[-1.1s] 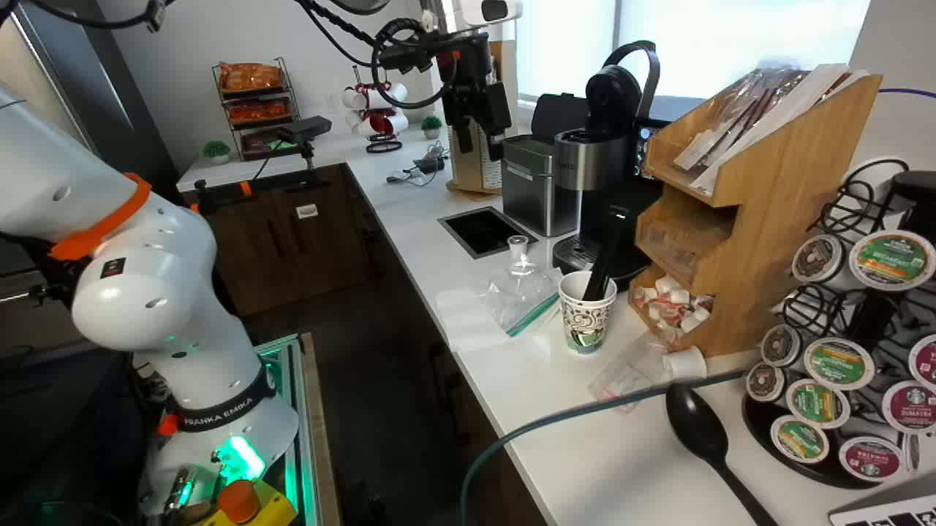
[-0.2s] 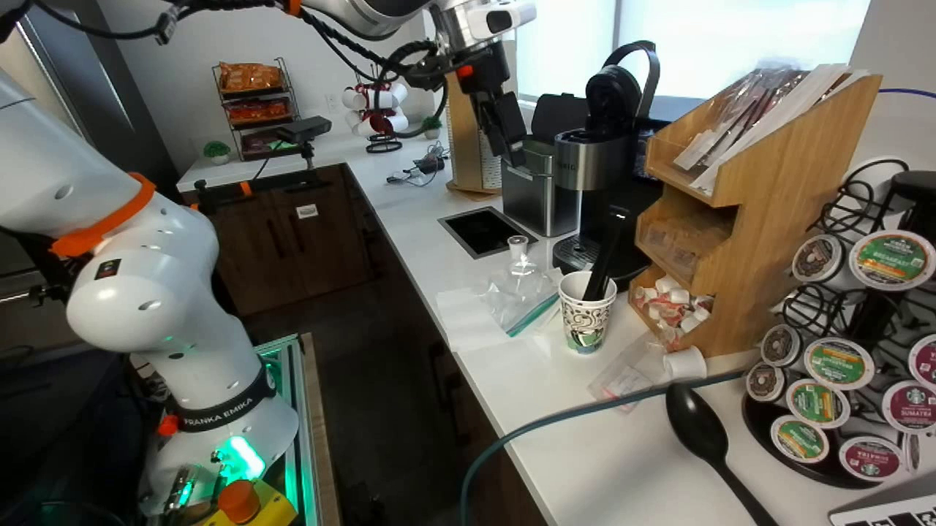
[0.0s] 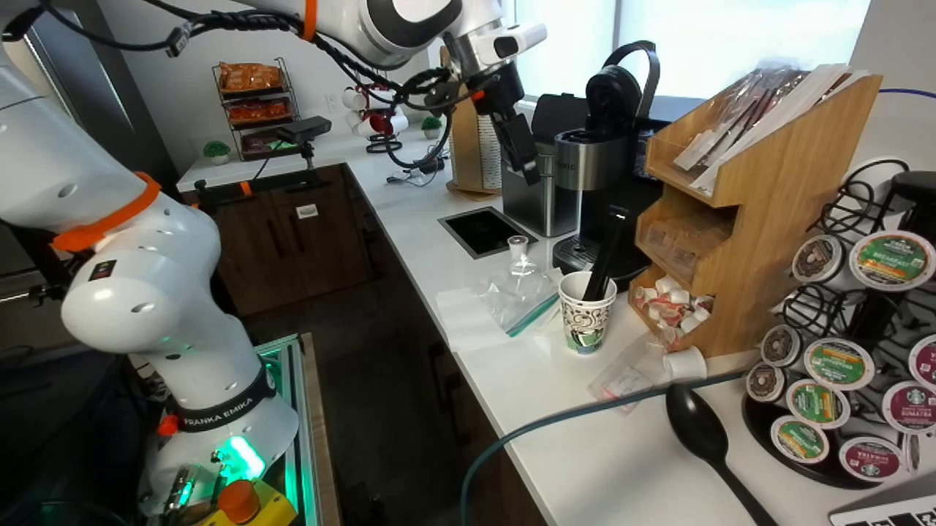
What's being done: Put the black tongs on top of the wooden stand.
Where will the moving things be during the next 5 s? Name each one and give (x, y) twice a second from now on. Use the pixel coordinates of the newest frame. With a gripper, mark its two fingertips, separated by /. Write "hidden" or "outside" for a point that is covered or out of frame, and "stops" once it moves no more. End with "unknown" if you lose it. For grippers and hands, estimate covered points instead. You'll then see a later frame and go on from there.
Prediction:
black tongs: (601, 272) (601, 272) (601, 272) (601, 272) (601, 272) (601, 272) (601, 272) (601, 272) (607, 264) (613, 256) (617, 225)
gripper: (536, 184)/(521, 172) (558, 217)/(553, 203) (564, 214)/(570, 200) (546, 239)/(570, 218) (557, 268)/(584, 245) (573, 281)/(595, 259) (585, 270)/(599, 250) (596, 278)/(610, 260) (613, 278)/(619, 266) (620, 271)/(623, 266) (618, 236)/(621, 231)

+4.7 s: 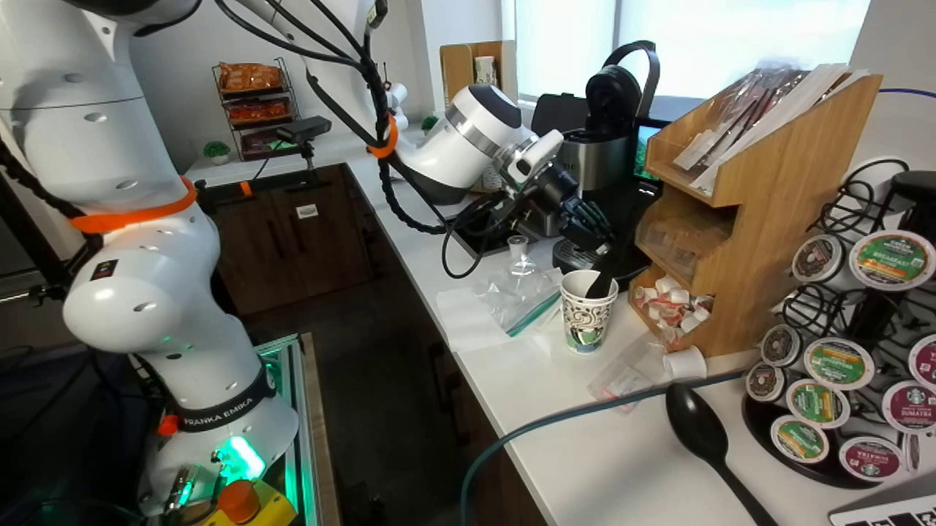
black tongs: (616, 253) (619, 199) (638, 116) (641, 83) (661, 43) (702, 3) (697, 11) (745, 28) (773, 53) (773, 66) (767, 71)
gripper: (620, 261)/(622, 256) (619, 212)/(622, 207) (644, 125)/(642, 119) (640, 72)/(637, 65) (665, 52)/(660, 46) outside (699, 20)/(691, 15) (771, 18)/(761, 13) (780, 74)/(772, 68) (780, 76)/(770, 71) (767, 65)/(756, 62)

